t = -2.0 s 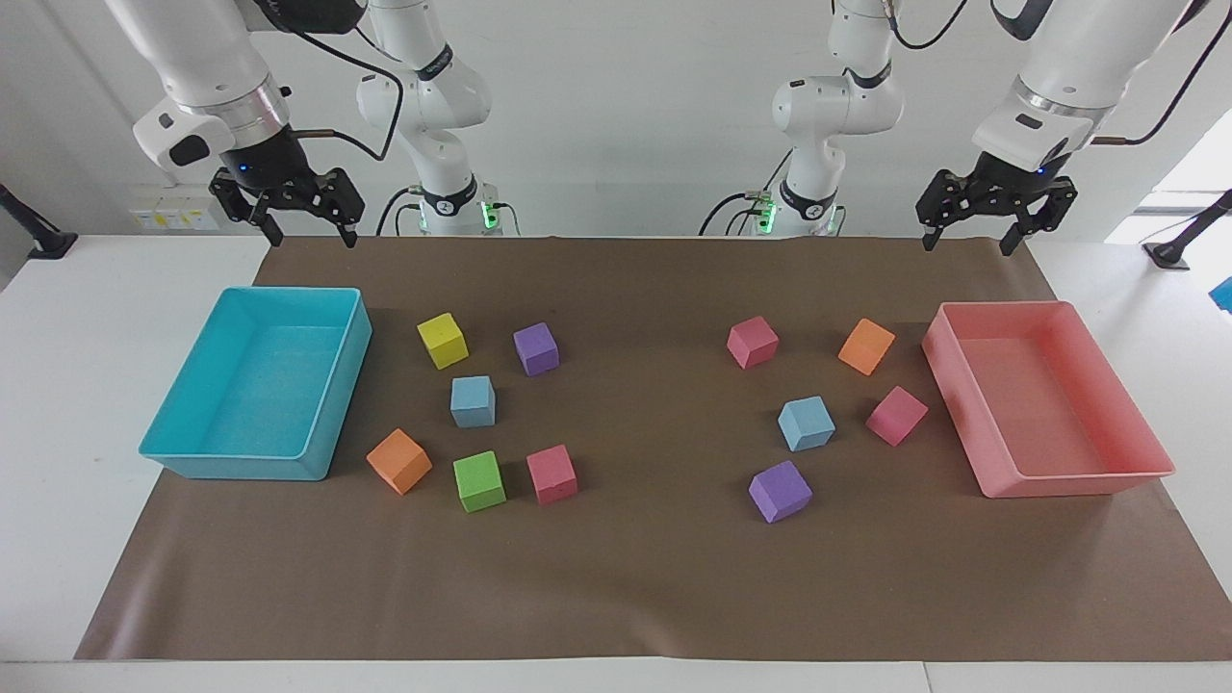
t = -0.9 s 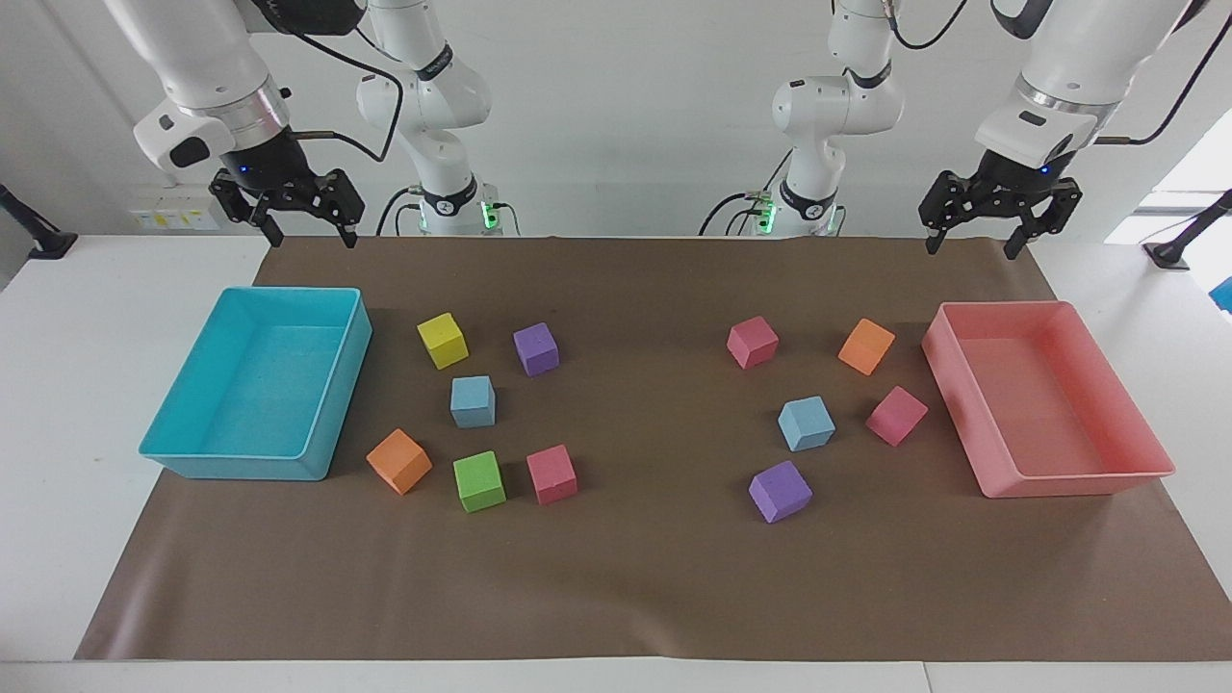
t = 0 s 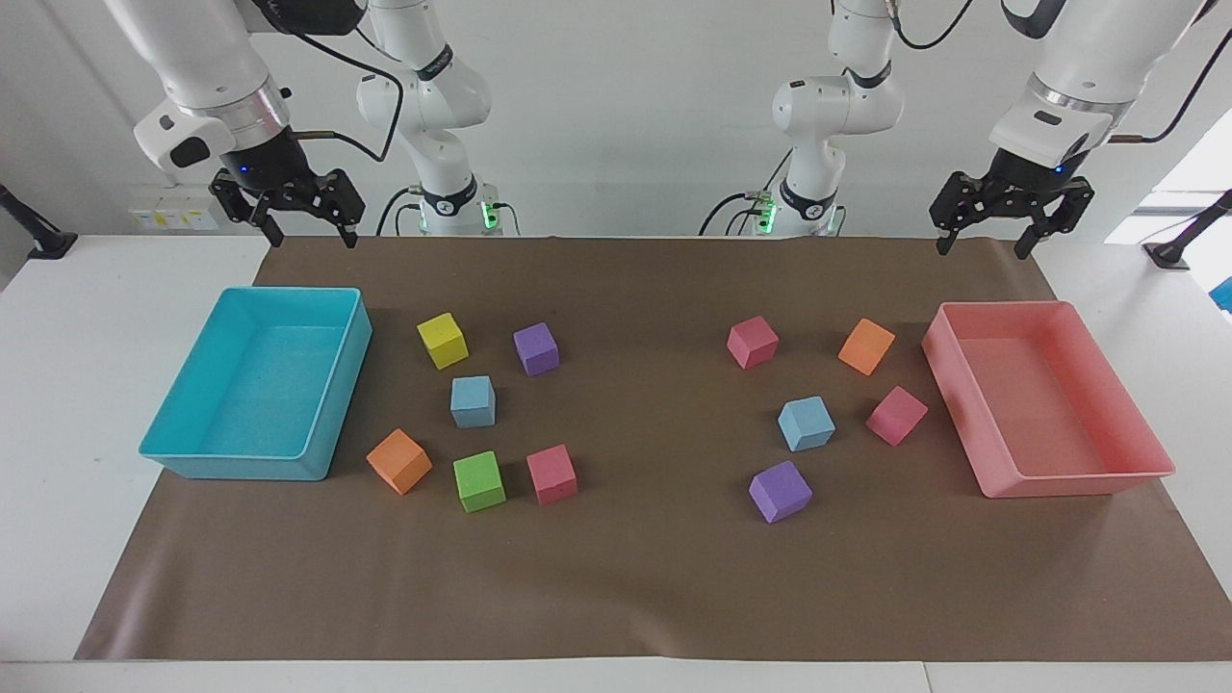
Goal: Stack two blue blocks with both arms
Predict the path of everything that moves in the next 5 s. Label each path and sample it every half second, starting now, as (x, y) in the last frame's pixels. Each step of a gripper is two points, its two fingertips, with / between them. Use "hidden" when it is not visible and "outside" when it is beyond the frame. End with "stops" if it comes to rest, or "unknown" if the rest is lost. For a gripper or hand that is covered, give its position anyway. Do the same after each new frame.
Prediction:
robot's right gripper: (280, 241)/(349, 243) (280, 241)/(349, 242) (281, 241)/(350, 242) (281, 241)/(350, 242) (282, 241)/(351, 242) (283, 240)/(351, 242) (286, 240)/(355, 241) (367, 302)/(433, 296) (404, 353)/(465, 346) (434, 384)/(490, 375) (442, 392)/(494, 384)

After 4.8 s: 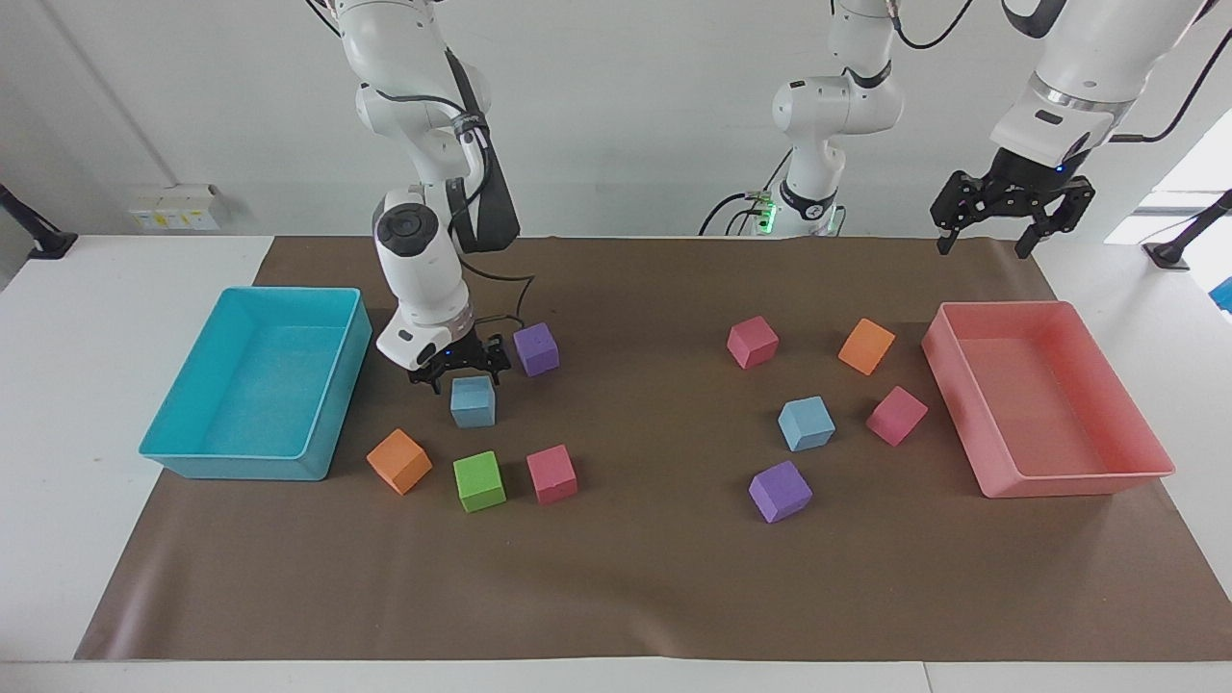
light blue block: (472, 400) (472, 400) (470, 403) (469, 406) (463, 398) (455, 374) (510, 358) (576, 349) (634, 361) (654, 377) (651, 382)
robot's right gripper: (439, 390)/(493, 382) (443, 390)/(495, 383) (454, 394)/(488, 389) (456, 396)/(485, 392) (453, 386)/(480, 385) (443, 360)/(472, 358) (493, 345)/(522, 343) (559, 334)/(588, 333) (609, 349)/(636, 348) (647, 366)/(672, 366) (635, 370)/(660, 370)

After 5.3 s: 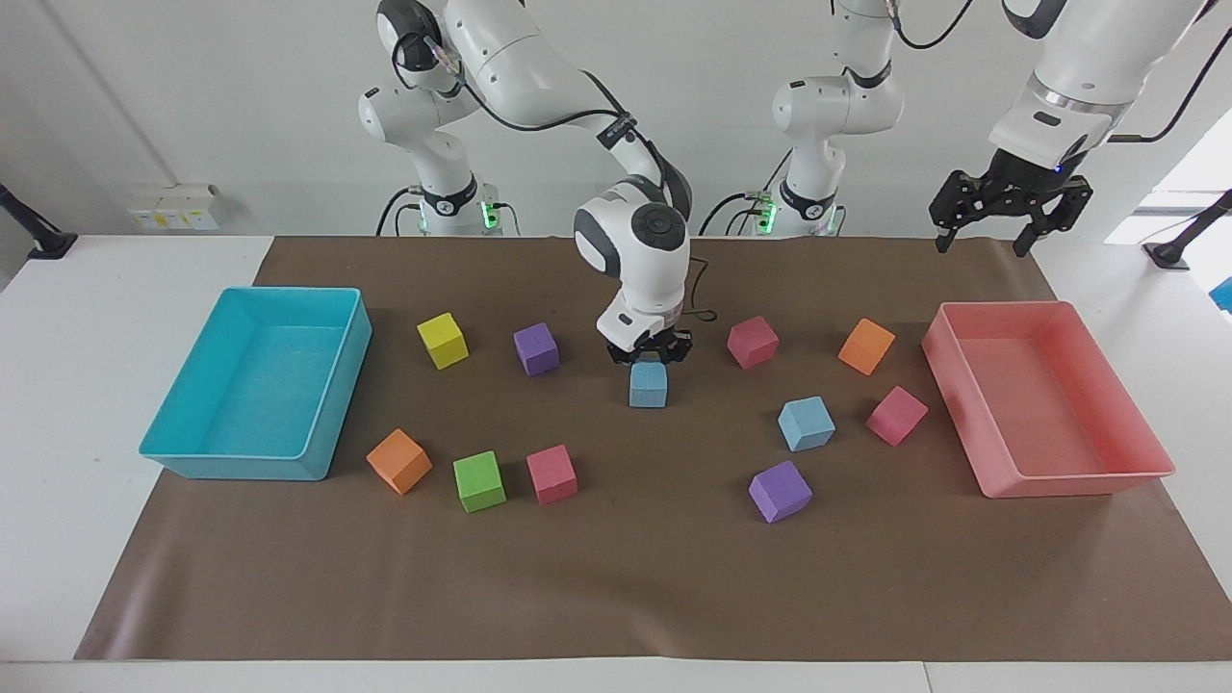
robot's left gripper: (947, 247)/(1020, 250) (946, 247)/(1019, 249) (943, 246)/(1015, 249) (930, 247)/(1002, 250) (904, 323)/(971, 323) (872, 382)/(932, 379) (808, 415)/(863, 412) (785, 419)/(837, 416) (766, 423)/(817, 421) (775, 427)/(808, 426) (793, 419)/(826, 418)
robot's right gripper: (634, 372)/(658, 372) (631, 372)/(655, 371) (619, 368)/(665, 366) (600, 358)/(654, 358) (547, 352)/(603, 345) (562, 376)/(592, 367) (582, 380)/(583, 380) (582, 383)/(583, 383) (584, 383)/(584, 382) (589, 383)/(589, 382) (596, 382)/(596, 382)

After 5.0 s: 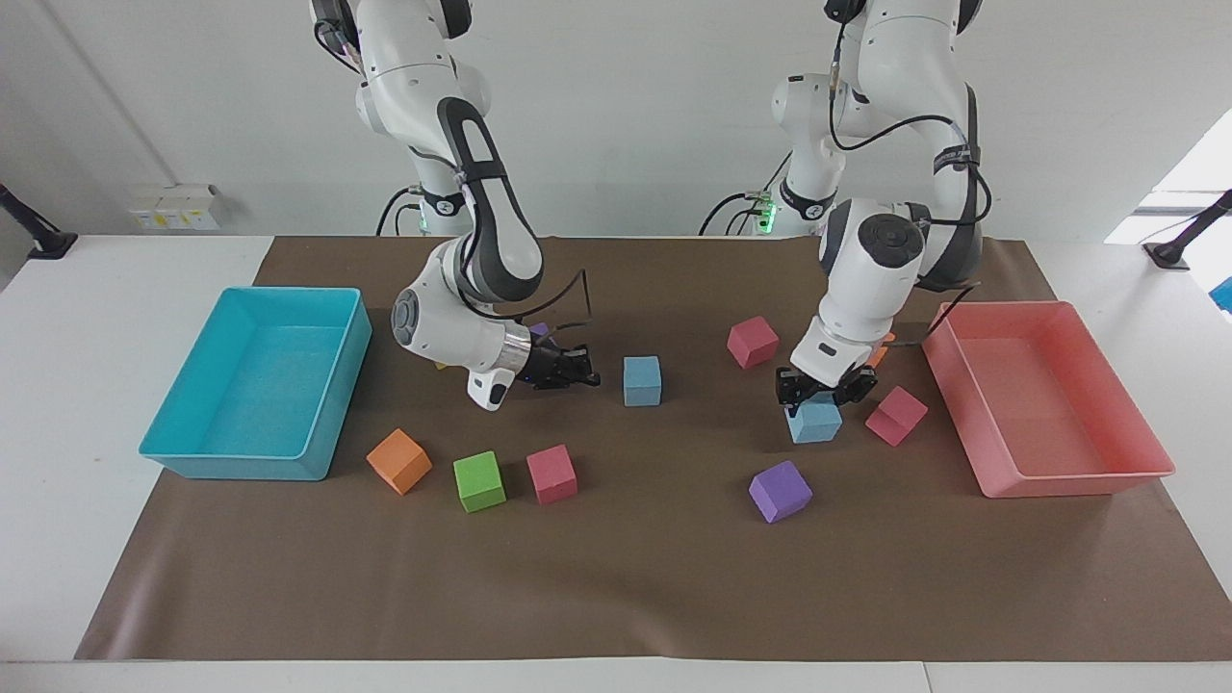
light blue block: (812, 416) (799, 374) (731, 352) (670, 352) (660, 362) (654, 366) (646, 363) stops
robot's left gripper: (795, 416)/(828, 415) (789, 370)/(827, 370) (712, 351)/(748, 353) (651, 351)/(686, 352) (641, 363)/(675, 365) (637, 363)/(670, 365) (630, 362)/(662, 364) stops

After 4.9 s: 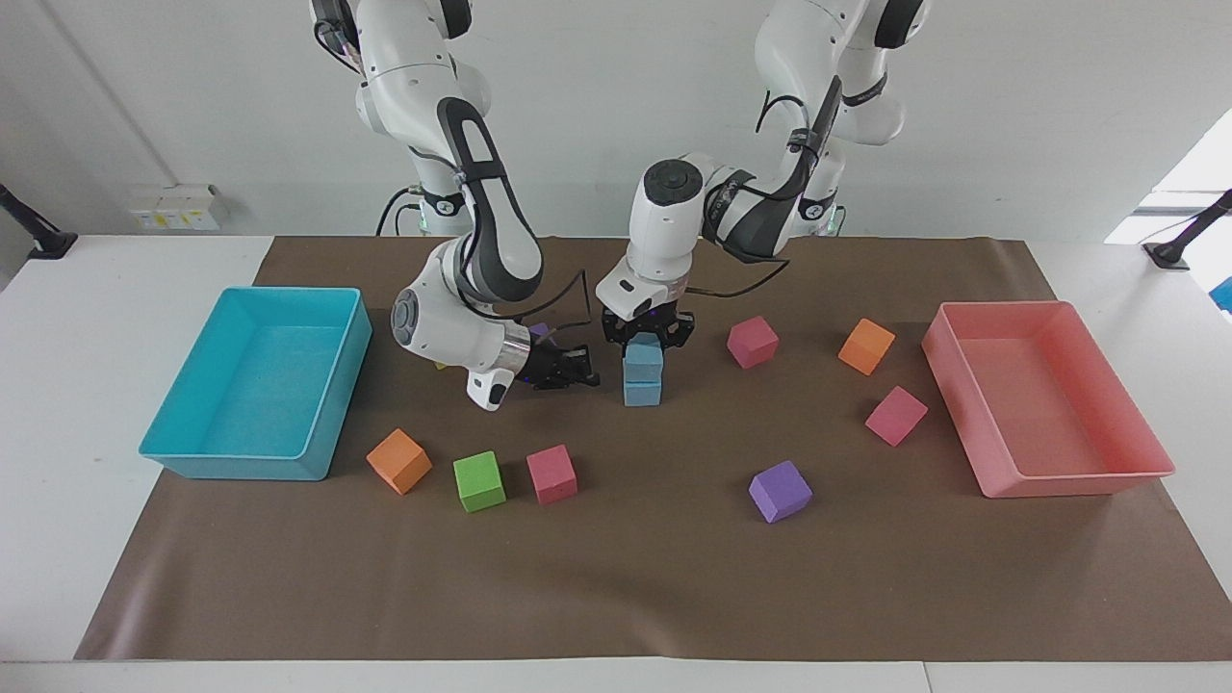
robot's left gripper: (626, 356)/(657, 359) (626, 357)/(658, 359) (621, 355)/(666, 358) (619, 355)/(668, 358) (628, 358)/(660, 360) (628, 360)/(660, 361) (628, 360)/(659, 361) (625, 359)/(662, 360) (625, 360)/(660, 361) (620, 358)/(667, 359) (637, 350)/(691, 350)

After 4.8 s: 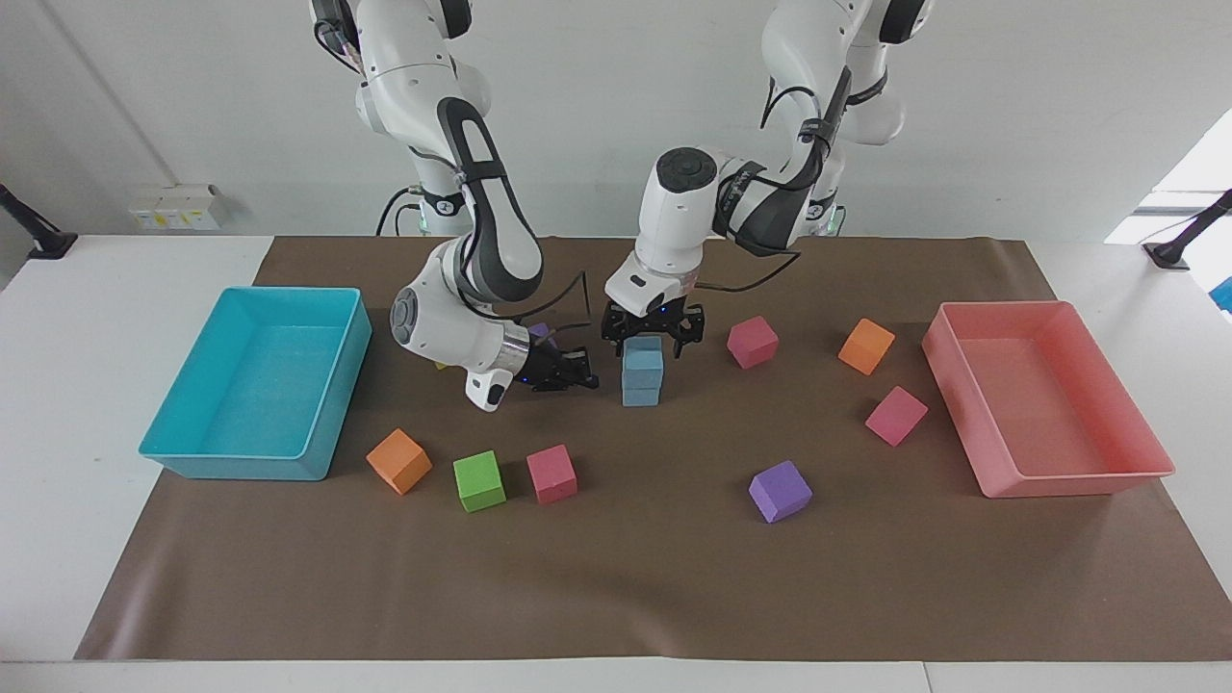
robot's left gripper: (621, 355)/(675, 356) (681, 329)/(738, 327) (809, 316)/(872, 315) (875, 266)/(942, 268) (890, 262)/(958, 263) (903, 258)/(972, 259) stops
robot's right gripper: (594, 385)/(595, 385) (594, 385)/(595, 385) (594, 385)/(595, 385) (585, 391)/(585, 391) (533, 399)/(552, 392) (424, 377)/(483, 362) (352, 328)/(418, 324) (309, 267)/(378, 267) (276, 222)/(345, 227) (271, 207)/(339, 212) (269, 210)/(339, 213)

